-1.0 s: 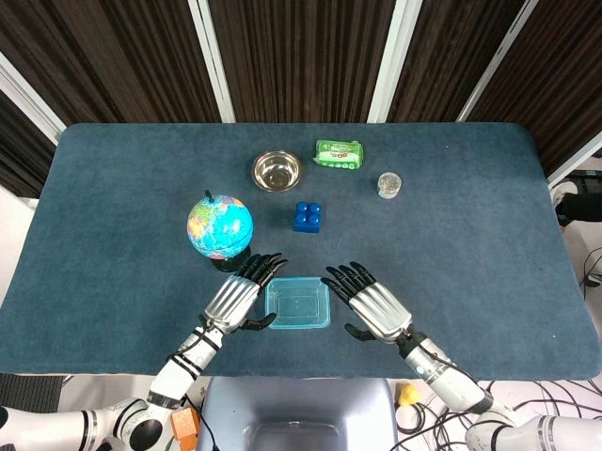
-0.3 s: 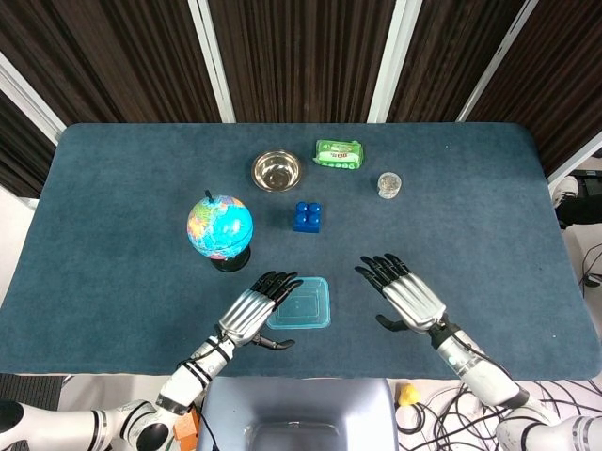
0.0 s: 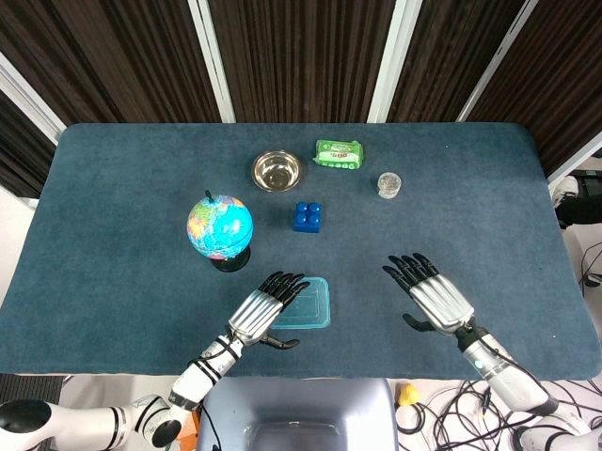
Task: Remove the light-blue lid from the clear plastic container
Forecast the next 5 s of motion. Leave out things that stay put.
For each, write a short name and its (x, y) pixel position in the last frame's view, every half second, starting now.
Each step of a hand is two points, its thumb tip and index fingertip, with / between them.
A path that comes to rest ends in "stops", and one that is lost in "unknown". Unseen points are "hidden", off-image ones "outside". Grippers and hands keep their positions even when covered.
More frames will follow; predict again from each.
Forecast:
clear plastic container: (297, 303) (297, 303) (298, 303) (298, 306) (297, 309) (296, 310) (296, 311) (295, 312) stops
left robot hand: (300, 342)/(310, 283) (293, 335)/(309, 280) (286, 333)/(303, 284) (287, 335)/(304, 287) (286, 337)/(303, 289) (285, 338)/(301, 290) (285, 339)/(301, 291) (284, 339)/(300, 292) stops
right robot hand: (404, 315)/(383, 267) (413, 316)/(393, 268) (410, 318)/(389, 270) (381, 328)/(356, 284) (337, 334)/(312, 283) (328, 336)/(305, 286) (326, 335)/(303, 285) (325, 338)/(302, 287) (322, 337)/(300, 285) (320, 337)/(298, 284) (317, 337)/(296, 282)

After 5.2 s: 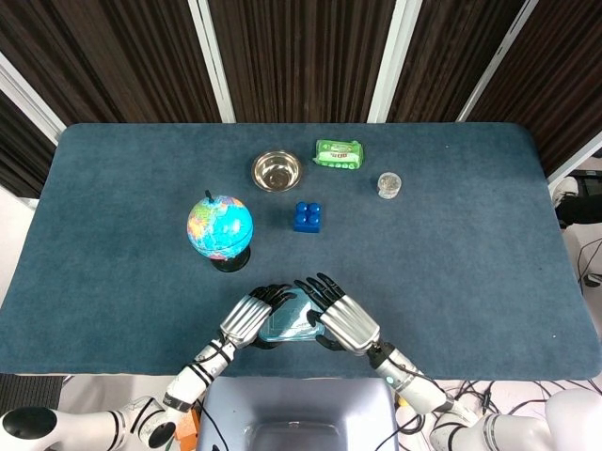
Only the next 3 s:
light-blue lid: (292, 313) (290, 315) (290, 315) (295, 309) (321, 289) (362, 267) (360, 292)
left robot hand: (281, 343)/(296, 296) (280, 347)/(298, 299) (277, 345)/(295, 291) (266, 335)/(281, 277) (231, 315)/(240, 260) (184, 305)/(186, 249) (170, 319)/(174, 263)
right robot hand: (316, 336)/(294, 281) (314, 338)/(288, 280) (312, 338)/(286, 284) (317, 333)/(291, 282) (339, 311)/(316, 261) (372, 287)/(356, 237) (375, 319)/(348, 272)

